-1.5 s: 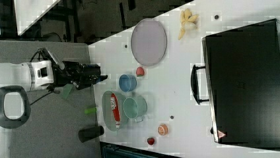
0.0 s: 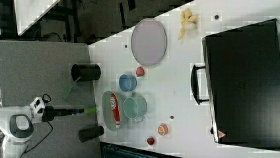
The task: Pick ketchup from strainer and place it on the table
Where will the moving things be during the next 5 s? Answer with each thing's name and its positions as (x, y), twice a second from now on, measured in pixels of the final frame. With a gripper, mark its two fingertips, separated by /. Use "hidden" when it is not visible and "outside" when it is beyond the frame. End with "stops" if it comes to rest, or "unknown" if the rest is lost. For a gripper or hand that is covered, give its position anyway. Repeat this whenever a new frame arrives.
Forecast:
red ketchup bottle: (115, 109) (115, 109) (115, 109) (115, 110) (113, 110) (95, 110) (92, 102) (94, 91) (127, 86) (161, 82) (161, 88)
black two-finger robot gripper: (84, 111)/(80, 111) (99, 107)/(94, 107) (112, 103)/(107, 103) (115, 103)/(111, 103) (116, 104)/(111, 104) (101, 105)/(96, 105) (99, 97)/(94, 97) (102, 85)/(97, 85) (136, 82)/(130, 79) (170, 81)/(162, 75) (164, 84)/(156, 77)

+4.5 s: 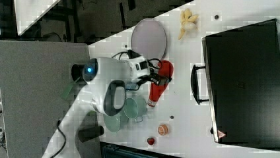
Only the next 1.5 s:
red ketchup bottle: (161, 82) (161, 88) (163, 92) (164, 97)
black two-finger robot gripper: (170, 80)/(162, 75) (165, 84)/(156, 77) (152, 81)/(142, 73) (139, 79)/(127, 68)

